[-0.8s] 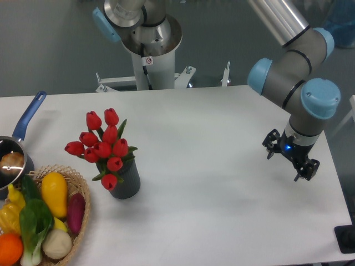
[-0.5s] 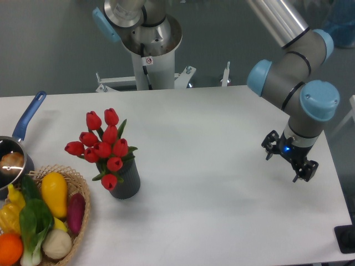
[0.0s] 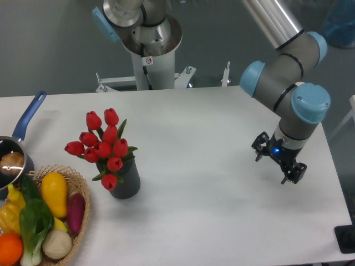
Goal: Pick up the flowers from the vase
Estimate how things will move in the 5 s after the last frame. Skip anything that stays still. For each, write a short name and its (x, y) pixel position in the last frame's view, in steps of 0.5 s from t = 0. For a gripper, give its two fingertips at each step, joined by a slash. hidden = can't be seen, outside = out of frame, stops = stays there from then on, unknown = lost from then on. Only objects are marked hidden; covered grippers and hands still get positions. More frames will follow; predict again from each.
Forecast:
gripper: (283, 180)/(259, 159) (276, 177)/(253, 157) (263, 174)/(237, 156) (250, 170)/(225, 152) (244, 169)/(219, 150) (207, 164)/(184, 141) (201, 165)/(178, 142) (200, 165)/(177, 142) (203, 165)/(179, 142) (200, 164)/(176, 141) (163, 161)/(142, 134)

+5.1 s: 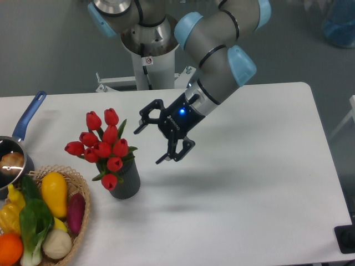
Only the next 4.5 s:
red tulip bouquet: (104, 150) (104, 150) (103, 149) (104, 149) (99, 145) (92, 130) (90, 114) (91, 94) (111, 93) (161, 134)
gripper: (157, 161)/(136, 134) (141, 163)/(122, 134) (132, 164)/(113, 134) (118, 154)/(118, 154) (119, 153)/(119, 153) (107, 139)/(107, 139) (108, 124)/(108, 124) (110, 107)/(110, 107) (130, 104)/(130, 104) (186, 135)/(186, 135)

